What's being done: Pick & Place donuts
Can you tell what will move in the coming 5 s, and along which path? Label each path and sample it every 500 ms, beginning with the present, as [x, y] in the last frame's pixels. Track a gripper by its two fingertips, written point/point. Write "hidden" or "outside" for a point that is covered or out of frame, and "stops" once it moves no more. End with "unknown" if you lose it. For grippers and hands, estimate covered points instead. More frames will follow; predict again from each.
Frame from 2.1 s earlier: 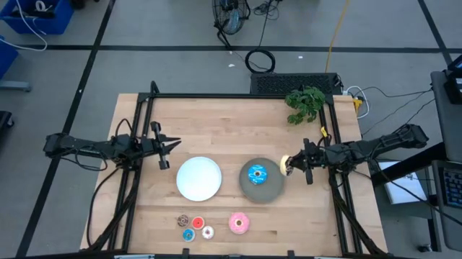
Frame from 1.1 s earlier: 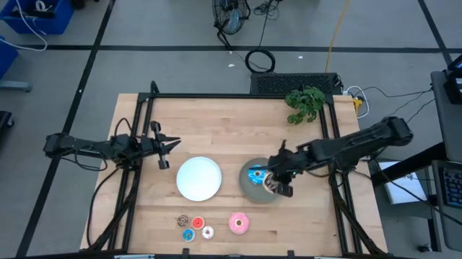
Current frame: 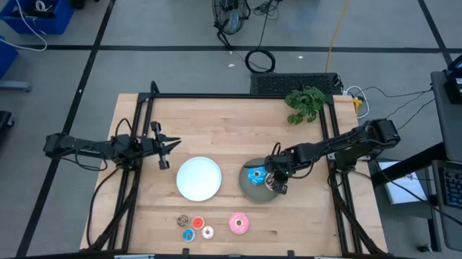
robot's right gripper: [273, 180]/[273, 179] [273, 176]/[273, 176] [271, 177]/[271, 177] [272, 178]/[272, 178] [270, 177]/[271, 176] [267, 179]/[270, 172] [269, 176]/[272, 167] [266, 170]/[265, 165] [275, 170]/[275, 170] [280, 173]/[280, 173] [286, 167]/[286, 167]

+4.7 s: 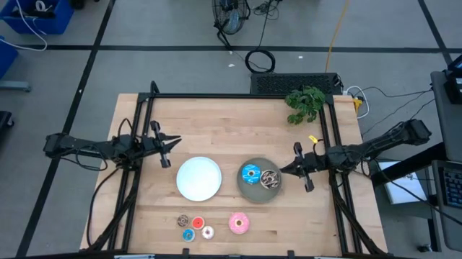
robot's right gripper: [282, 169]/[282, 169] [285, 168]/[285, 168] [287, 168]/[287, 168] [286, 165]/[286, 165] [284, 167]/[284, 167] [284, 167]/[284, 167] [278, 165]/[278, 165] [238, 184]/[238, 184] [223, 203]/[223, 203] [227, 214]/[225, 203] [231, 220]/[230, 208]

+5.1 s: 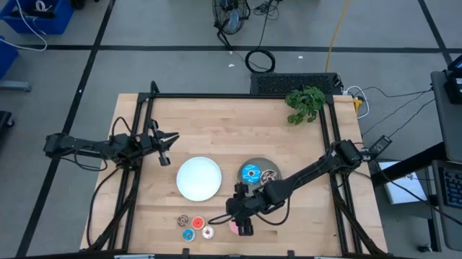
large pink donut: [239, 223] [239, 224] [240, 225] [240, 225] [242, 217] [246, 206] [257, 191] [256, 192] stops
robot's right gripper: [231, 221]/[230, 209] [237, 220]/[236, 208] [240, 227]/[237, 215] [238, 223]/[236, 214] [235, 219]/[235, 218] [239, 207]/[239, 206] [257, 185]/[257, 184] [252, 190]/[252, 190] [253, 190]/[253, 190] [252, 192]/[252, 186] [254, 188]/[255, 180]

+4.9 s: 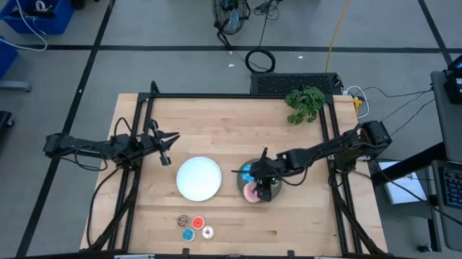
large pink donut: [253, 192] [254, 192] [256, 192] [263, 193] [268, 192] stops
robot's left gripper: [180, 133]/[181, 135] [180, 133]/[181, 135] [180, 133]/[181, 135] [180, 133]/[181, 135] [180, 133]/[181, 135] [180, 133]/[181, 135] [176, 126]/[177, 128] [178, 129]/[179, 131] [184, 139]/[184, 141] [188, 151]/[188, 153] [189, 174]/[190, 176]
robot's right gripper: [252, 190]/[253, 181] [247, 186]/[247, 178] [242, 182]/[242, 182] [245, 188]/[245, 188] [244, 184]/[244, 184] [269, 171]/[269, 171] [286, 163]/[286, 163] [289, 163]/[289, 163] [293, 160]/[293, 160] stops

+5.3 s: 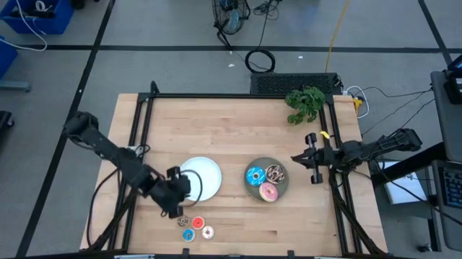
robot's left gripper: [191, 194]/[191, 196] [188, 199]/[188, 201] [184, 209]/[184, 211] [186, 211]/[186, 224] [183, 210]/[183, 221] [186, 212]/[185, 221] [182, 218]/[182, 219] [186, 180]/[186, 181] [195, 167]/[195, 167] [194, 167]/[194, 168] [197, 165]/[199, 172]

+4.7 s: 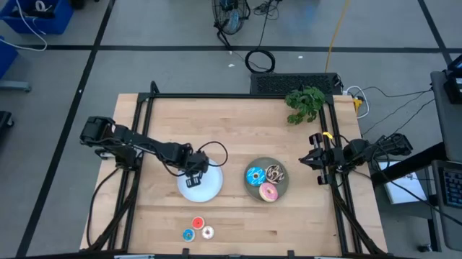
robot's left gripper: [196, 166]/[196, 169] [195, 162]/[198, 172] [196, 159]/[198, 171] [194, 167]/[196, 176] [197, 161]/[200, 173] [194, 167]/[195, 170] [195, 162]/[198, 173] [193, 177]/[196, 189] [189, 213]/[189, 216] [195, 213]/[194, 214] [203, 222]/[203, 222]

